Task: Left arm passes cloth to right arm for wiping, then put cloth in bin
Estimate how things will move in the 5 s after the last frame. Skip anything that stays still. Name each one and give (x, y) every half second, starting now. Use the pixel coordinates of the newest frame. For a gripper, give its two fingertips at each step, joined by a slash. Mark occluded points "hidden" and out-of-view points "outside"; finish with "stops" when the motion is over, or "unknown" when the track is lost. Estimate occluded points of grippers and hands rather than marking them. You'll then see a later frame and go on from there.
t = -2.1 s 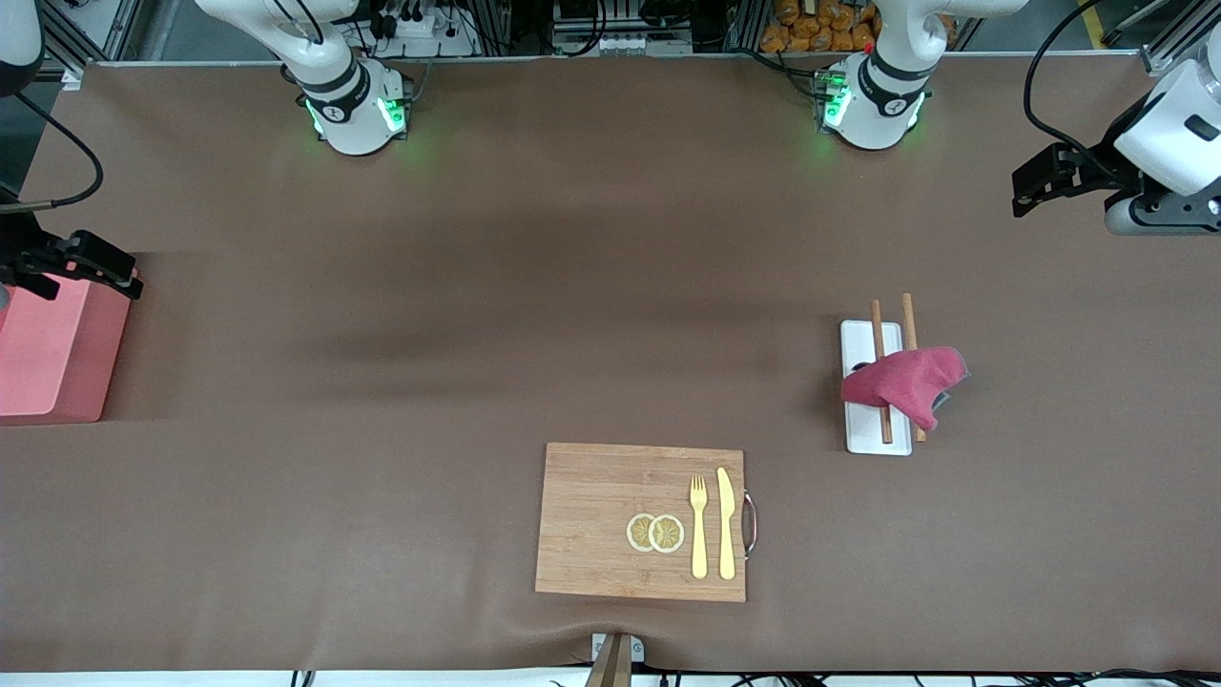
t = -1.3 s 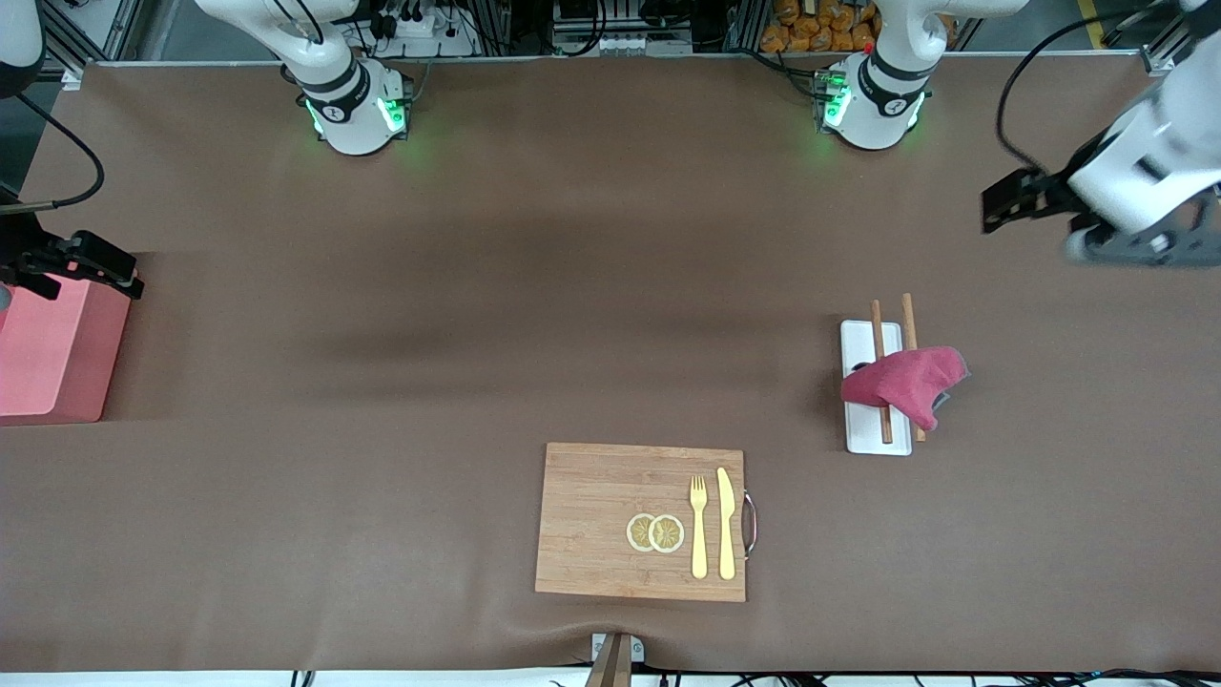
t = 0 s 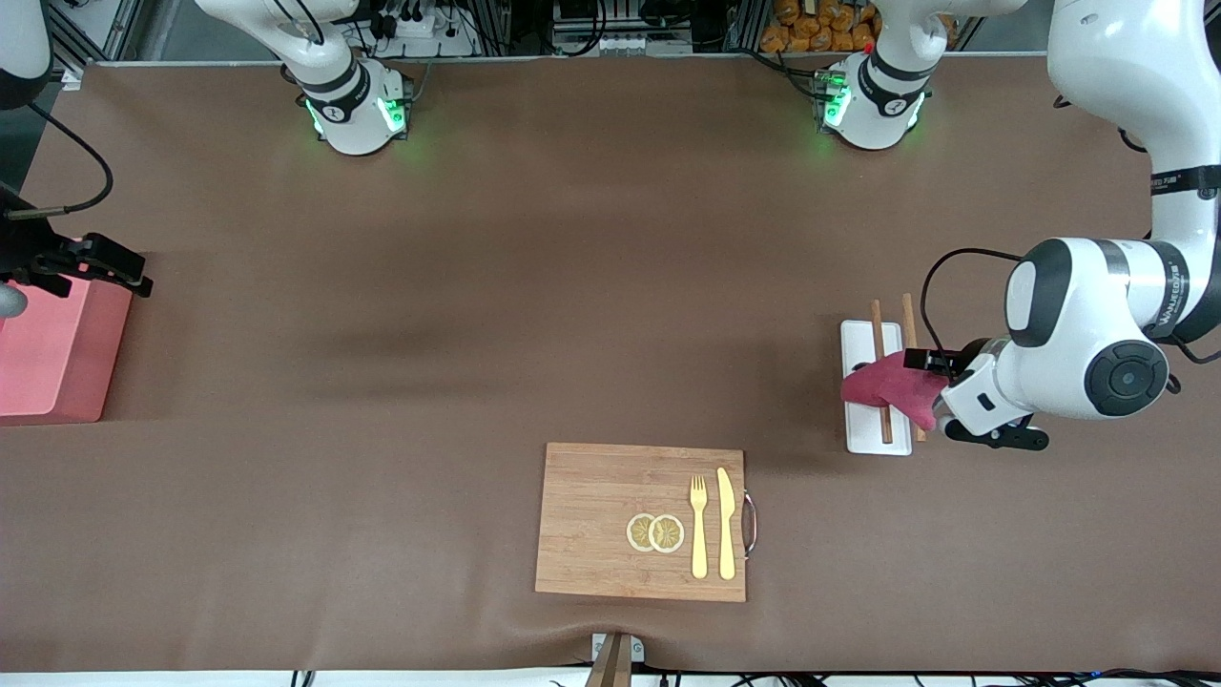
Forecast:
pink cloth: (906, 384) (906, 384) (906, 384) (906, 384) (905, 383) (911, 384) (845, 362) (743, 330) (594, 299) (515, 291) (502, 279)
robot's left gripper: (914, 360)/(973, 367) (956, 373)/(995, 360) (939, 375)/(971, 361) (944, 372)/(971, 360) (931, 366)/(945, 363) (951, 368)/(951, 368) (929, 341)/(930, 341) (741, 273)/(742, 273) (583, 246)/(584, 246) (499, 233)/(500, 233) (471, 229)/(472, 229)
robot's right gripper: (71, 290)/(146, 290) (76, 293)/(150, 293) (79, 295)/(152, 295) (79, 294)/(152, 294) (82, 296)/(154, 297) (82, 296)/(154, 297) (89, 299)/(159, 304) (163, 264)/(219, 295) (249, 233)/(282, 286) (345, 238)/(368, 300) (427, 235)/(448, 298)

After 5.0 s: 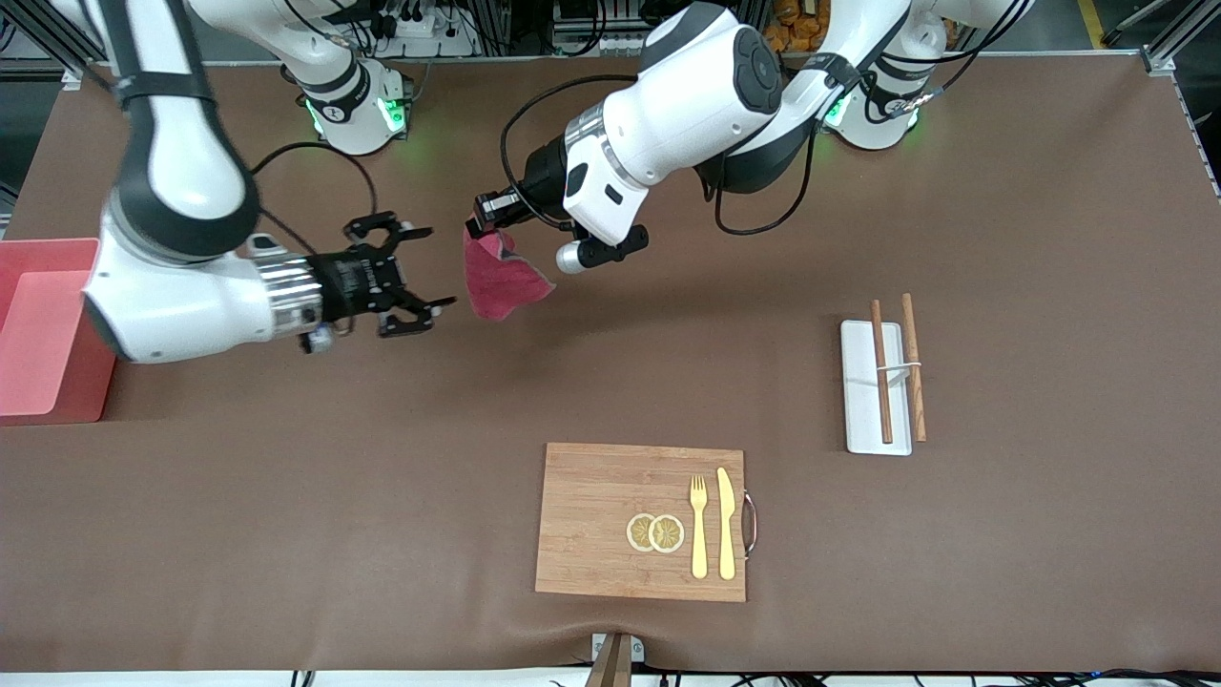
pink cloth: (502, 279) (509, 276) (498, 279) (491, 290) (509, 312) (526, 333) (482, 337) (303, 374) (185, 376) (219, 381) (367, 364)
robot's left gripper: (470, 230)/(471, 230) (466, 234)/(467, 233) (467, 236)/(468, 235) (464, 243)/(476, 240) (530, 301)/(580, 284) (697, 316)/(755, 301) (927, 297)/(994, 290) (968, 272)/(1050, 271) (1033, 212)/(1119, 218) (1026, 211)/(1108, 217) (1041, 212)/(1123, 213)
robot's right gripper: (430, 234)/(451, 297) (479, 220)/(497, 274) (497, 251)/(499, 257) (486, 260)/(486, 261) (494, 272)/(495, 273) (525, 313)/(526, 314) (450, 327)/(451, 327) (266, 368)/(268, 369) (146, 373)/(148, 372) (194, 369)/(196, 369) (369, 359)/(370, 359)

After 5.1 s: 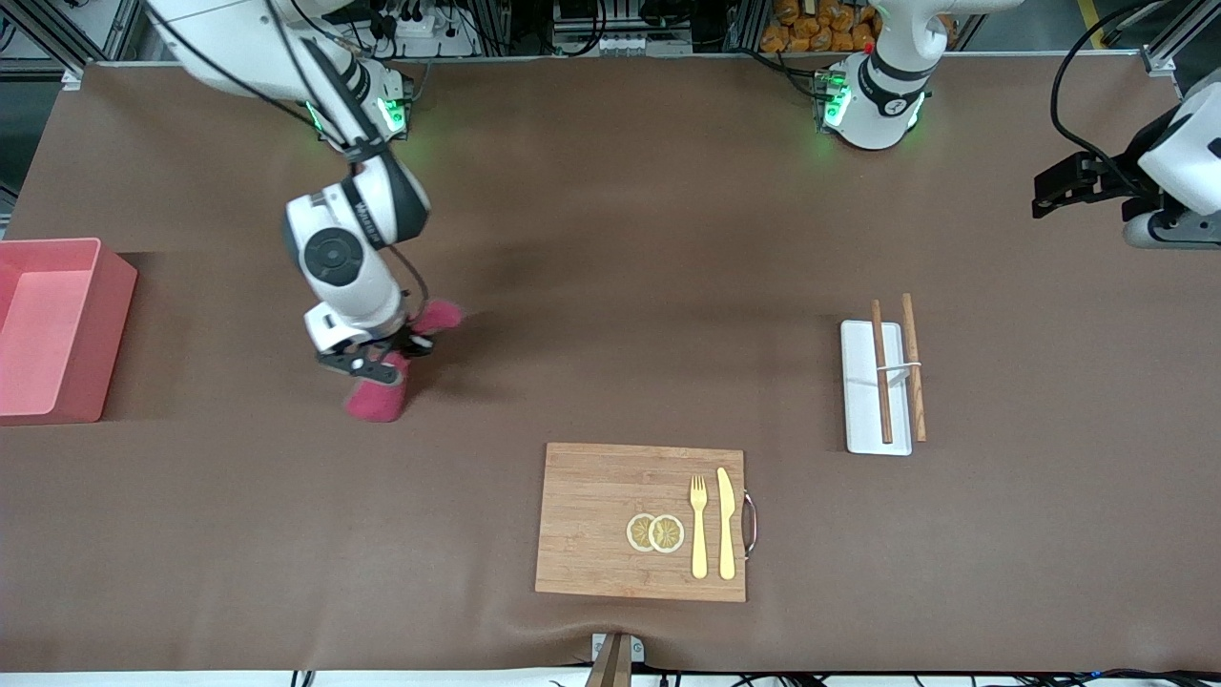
pink cloth: (397, 361) (423, 359) (208, 356) (49, 354) (22, 349) (41, 339) (53, 332) stops
robot's left gripper: (1038, 212)/(1120, 213) (1032, 211)/(1114, 214) (1032, 233)/(1117, 237) (1029, 235)/(1114, 239) (1027, 234)/(1112, 240) (1026, 233)/(1111, 240) (1028, 233)/(1114, 240) (1039, 232)/(1126, 238) stops
robot's right gripper: (399, 354)/(401, 354) (403, 351)/(405, 351) (183, 359)/(185, 359) outside outside outside/(3, 331) outside/(12, 315) (66, 327)/(130, 329) (109, 291)/(173, 299) (107, 290)/(174, 299) (140, 289)/(206, 298)

